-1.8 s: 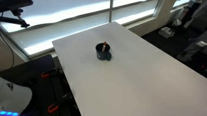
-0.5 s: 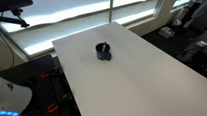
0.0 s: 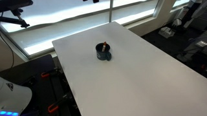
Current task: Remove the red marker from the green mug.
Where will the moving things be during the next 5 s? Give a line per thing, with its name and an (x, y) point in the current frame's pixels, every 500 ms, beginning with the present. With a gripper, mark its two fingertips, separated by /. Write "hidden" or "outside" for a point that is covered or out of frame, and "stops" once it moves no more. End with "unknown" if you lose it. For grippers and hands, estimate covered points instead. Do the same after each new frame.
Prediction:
gripper: (96, 2)/(86, 1) (103, 4)/(92, 2) (106, 6)/(94, 3) (116, 12)/(103, 6) (116, 13)/(103, 7) (120, 16)/(107, 10) (117, 29)/(106, 22) (117, 30)/(107, 23) (116, 28)/(105, 22) (109, 30)/(98, 24) (111, 33)/(100, 27)

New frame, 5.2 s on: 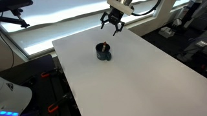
gripper: (113, 36)/(102, 30) (115, 37)/(104, 31) (117, 37)/(105, 33) (116, 38)/(105, 34) (113, 41)/(102, 36) (111, 43)/(101, 38) (111, 43)/(100, 38) (110, 44)/(100, 39) (110, 45)/(99, 40) (107, 48)/(97, 43) (107, 48)/(97, 43)

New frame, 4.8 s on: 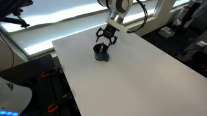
gripper: (107, 48)/(97, 43) (108, 47)/(98, 42) (109, 42)/(98, 37) (108, 45)/(97, 40) (107, 45)/(98, 41) (103, 45)/(100, 44) (102, 45)/(101, 44) (103, 45)/(101, 44) (106, 43)/(104, 43) (108, 40)/(107, 39) (109, 36)/(108, 36)

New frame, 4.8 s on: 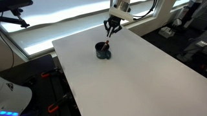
red marker: (104, 47) (103, 48) (103, 48) (102, 48) (101, 48) (102, 48) (104, 46) (107, 41) (109, 37) (111, 34) (114, 41)
gripper: (109, 37)/(108, 36) (108, 39)/(104, 38) (109, 43)/(99, 40) (107, 44)/(100, 41) (104, 43)/(102, 43) (104, 44)/(103, 43) (107, 40)/(106, 40) (109, 35)/(108, 35) (111, 30)/(109, 30) (114, 27)/(112, 27) (117, 35)/(115, 34)

